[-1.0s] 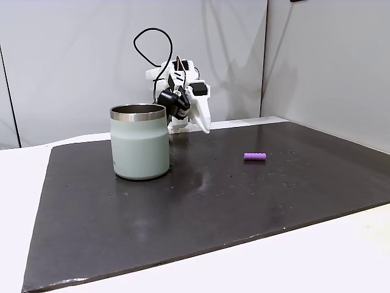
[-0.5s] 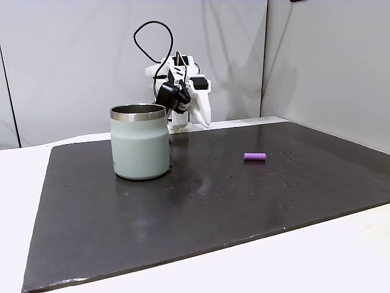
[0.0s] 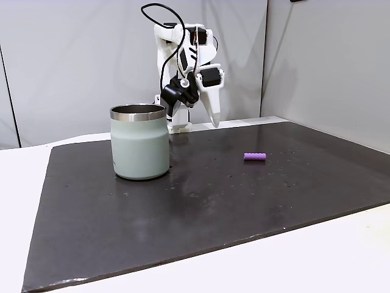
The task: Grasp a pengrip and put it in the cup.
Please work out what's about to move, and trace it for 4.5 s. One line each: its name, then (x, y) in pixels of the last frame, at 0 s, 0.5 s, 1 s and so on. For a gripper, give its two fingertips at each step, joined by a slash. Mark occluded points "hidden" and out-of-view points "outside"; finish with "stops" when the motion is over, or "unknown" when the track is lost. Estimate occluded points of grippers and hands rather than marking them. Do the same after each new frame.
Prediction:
purple pen grip: (255, 157) (255, 157) (255, 157) (255, 157) (255, 157) (246, 150) (235, 119) (190, 83) (155, 77) (132, 79)
white robot gripper: (216, 126)/(214, 125) (235, 137)/(229, 129) (250, 147)/(242, 134) (256, 154)/(247, 142) (261, 162)/(252, 150) (254, 153)/(252, 150) (244, 122)/(242, 120) (199, 84)/(198, 84) (165, 79)/(165, 80) (142, 82)/(143, 82)

